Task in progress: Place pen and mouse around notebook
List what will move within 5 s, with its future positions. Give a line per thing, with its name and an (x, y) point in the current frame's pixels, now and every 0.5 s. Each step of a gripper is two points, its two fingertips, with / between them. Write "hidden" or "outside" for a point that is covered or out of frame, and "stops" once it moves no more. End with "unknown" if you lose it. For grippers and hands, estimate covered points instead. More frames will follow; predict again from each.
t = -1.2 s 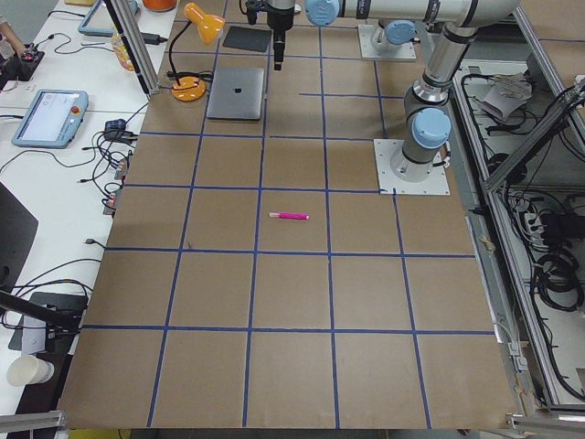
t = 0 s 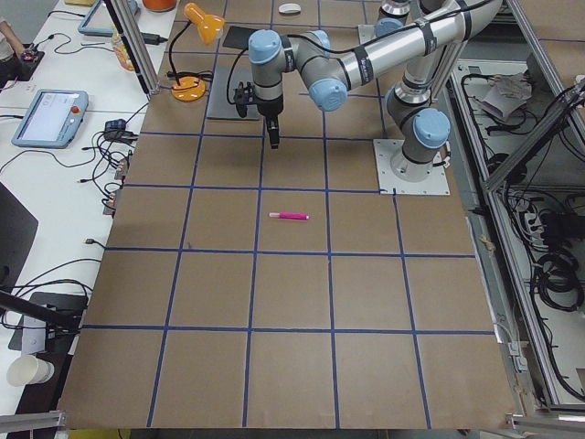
pink pen: (289, 216) (289, 216) (289, 216) (289, 215) (289, 214) (289, 198) (288, 155) (289, 122) (294, 100) (295, 90) (295, 92)
right gripper: (275, 149)/(275, 143) (278, 199)/(278, 192) (282, 226)/(283, 218) (283, 223)/(284, 216) (284, 220)/(285, 215) (286, 203)/(285, 198) (288, 159)/(285, 155) (291, 125)/(286, 122) (296, 103)/(291, 101) (298, 92)/(292, 91) (299, 85)/(292, 84)

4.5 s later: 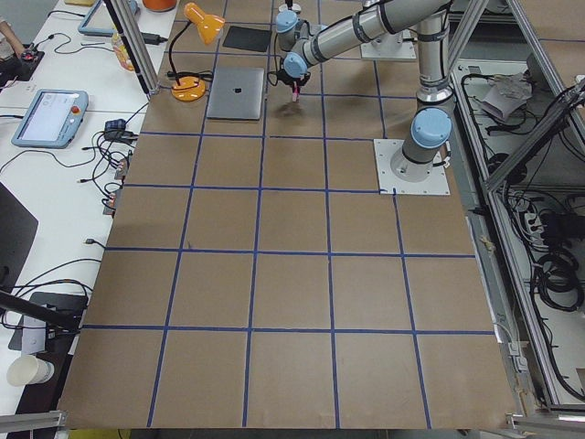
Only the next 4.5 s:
white computer mouse: (290, 8) (290, 8) hidden hidden hidden hidden hidden (240, 37) stops
right gripper: (298, 92)/(292, 91) (299, 85)/(292, 84) (298, 79)/(292, 77) (295, 75)/(292, 71) (289, 73)/(289, 68) (274, 72)/(275, 68) stops
left gripper: (290, 13)/(290, 6) (290, 13)/(290, 6) outside outside outside outside outside (238, 38)/(238, 32) (240, 25)/(240, 19) outside

